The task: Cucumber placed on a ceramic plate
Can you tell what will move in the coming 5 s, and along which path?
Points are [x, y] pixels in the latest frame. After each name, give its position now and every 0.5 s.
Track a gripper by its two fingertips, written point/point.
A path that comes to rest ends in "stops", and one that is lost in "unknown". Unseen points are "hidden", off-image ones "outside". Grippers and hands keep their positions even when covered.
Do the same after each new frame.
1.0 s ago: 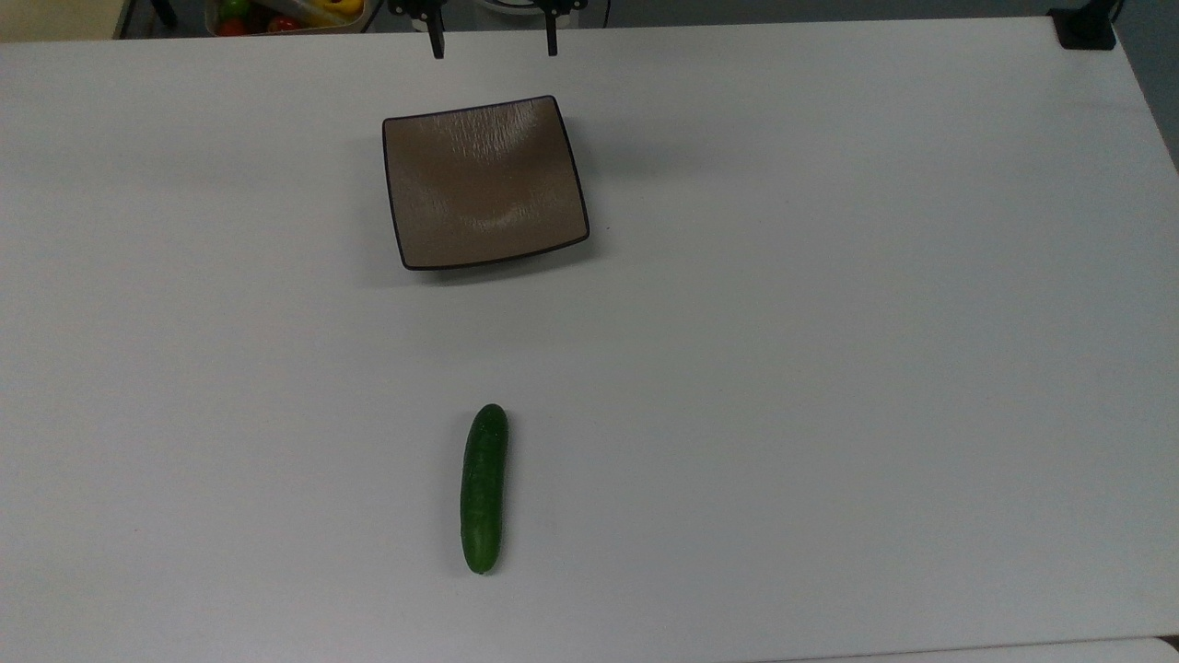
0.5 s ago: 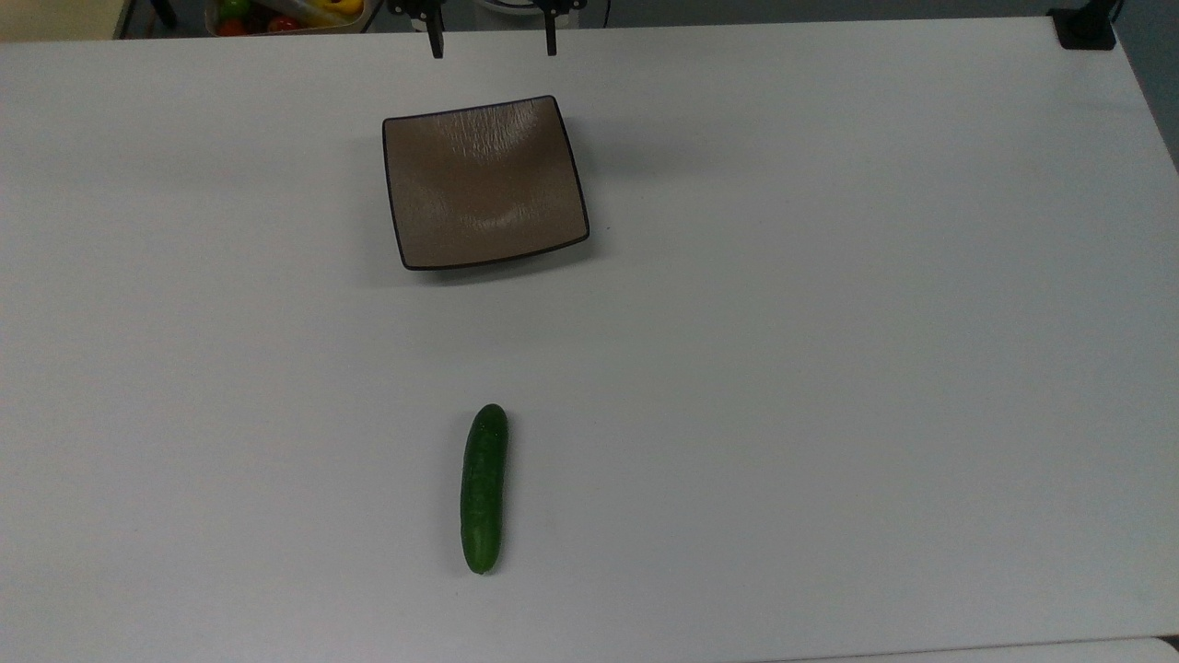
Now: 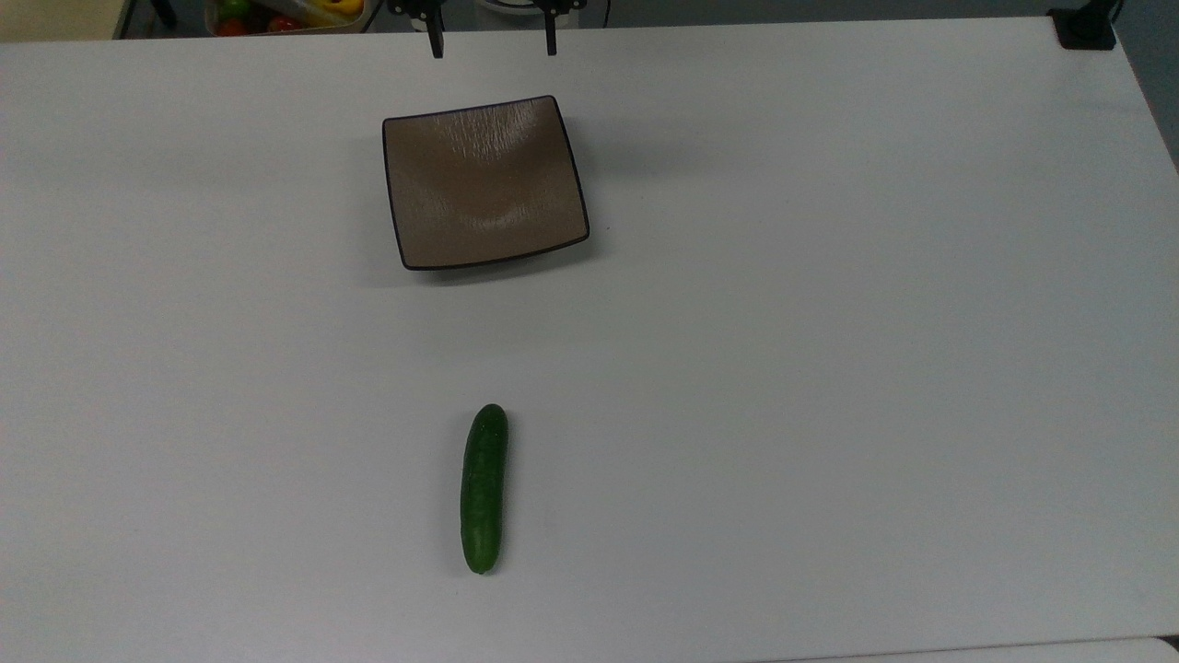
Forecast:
green cucumber: [483, 488] [483, 488] [483, 488] [483, 488] [483, 488] [483, 488] [483, 488] [483, 488] [483, 488] [483, 488] [472, 466]
black two-finger gripper: [438, 55]/[553, 53] [438, 65]/[552, 61] [423, 115]/[540, 112] [397, 227]/[515, 230] [400, 358]/[512, 366] [416, 440]/[522, 446] [428, 471]/[528, 474] [439, 484]/[523, 485] [456, 492]/[509, 492] [459, 494]/[507, 494] [445, 472]/[497, 473]

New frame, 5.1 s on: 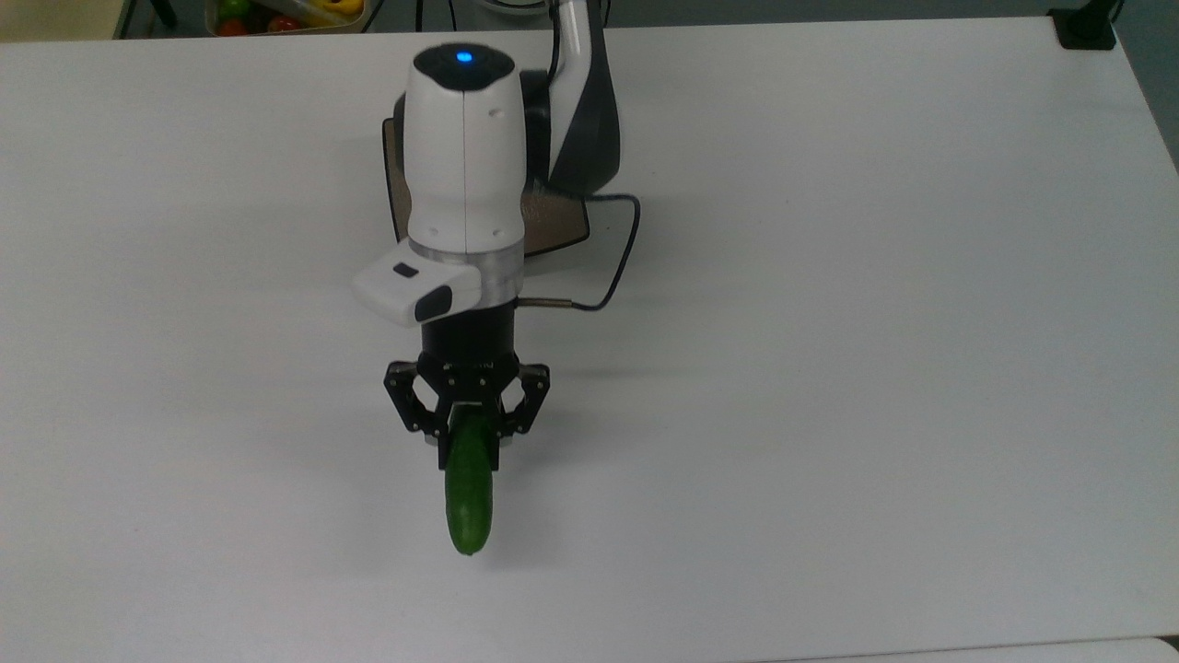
green cucumber: [470, 462] [453, 344] [467, 234] [491, 151] [499, 177] [502, 178] [489, 177] stops
black two-finger gripper: [442, 468]/[496, 470] [426, 345]/[481, 348] [440, 230]/[492, 231] [465, 144]/[513, 139] [475, 173]/[519, 168] [477, 175]/[523, 169] [454, 162]/[535, 153] [440, 121]/[535, 111] [420, 45]/[531, 39] [429, 24]/[541, 21] [427, 48]/[542, 45]

